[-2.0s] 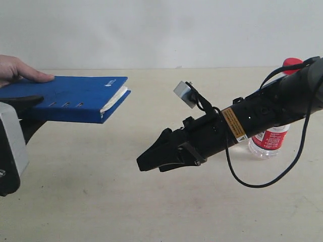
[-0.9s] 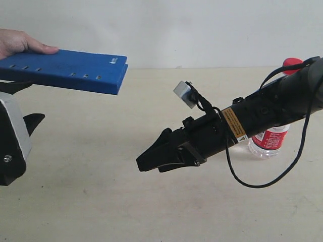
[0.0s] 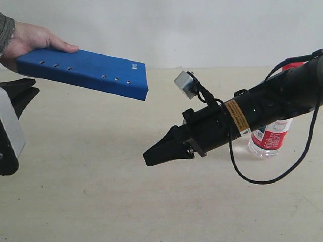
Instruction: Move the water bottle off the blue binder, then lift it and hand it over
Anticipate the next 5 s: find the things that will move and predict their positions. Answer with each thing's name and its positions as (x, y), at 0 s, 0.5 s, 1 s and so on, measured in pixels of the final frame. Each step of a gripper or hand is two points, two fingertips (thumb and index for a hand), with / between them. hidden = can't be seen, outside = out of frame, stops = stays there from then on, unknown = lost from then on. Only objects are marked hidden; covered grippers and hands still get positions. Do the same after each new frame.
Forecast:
blue binder: (85, 73) (86, 69) (85, 66) (85, 51) (102, 48) (111, 60) (114, 71) (116, 77) (115, 73) (113, 74) (116, 77)
right gripper: (145, 160)/(148, 162) (146, 149)/(150, 151) outside outside (307, 100)/(313, 153) (322, 101)/(319, 150) outside outside outside outside outside
human hand: (78, 49)/(57, 72) (77, 46)/(56, 71) (77, 40)/(56, 64) (75, 23)/(55, 49) (88, 19)/(65, 46) (98, 29)/(73, 56) (101, 39)/(75, 66) (103, 44)/(77, 71) (104, 38)/(77, 66) (104, 37)/(76, 65) (105, 40)/(78, 67)

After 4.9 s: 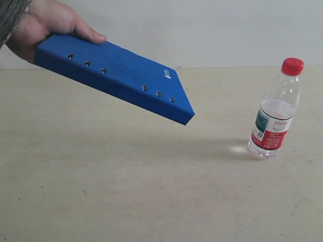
human hand: (105, 39)/(78, 67) (104, 41)/(78, 68) (106, 39)/(79, 67) (106, 38)/(78, 66) (103, 37)/(76, 64) (109, 38)/(81, 66) (110, 38)/(82, 66) (111, 39)/(83, 67) (108, 37)/(80, 66) (107, 33)/(77, 62) (113, 29)/(83, 59)

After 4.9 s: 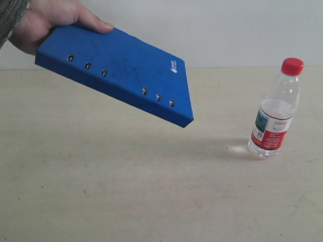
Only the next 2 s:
blue binder: (117, 73) (118, 82) (116, 80) stops
human hand: (113, 27)/(82, 57) (116, 34)/(85, 65) (114, 34)/(83, 64) stops

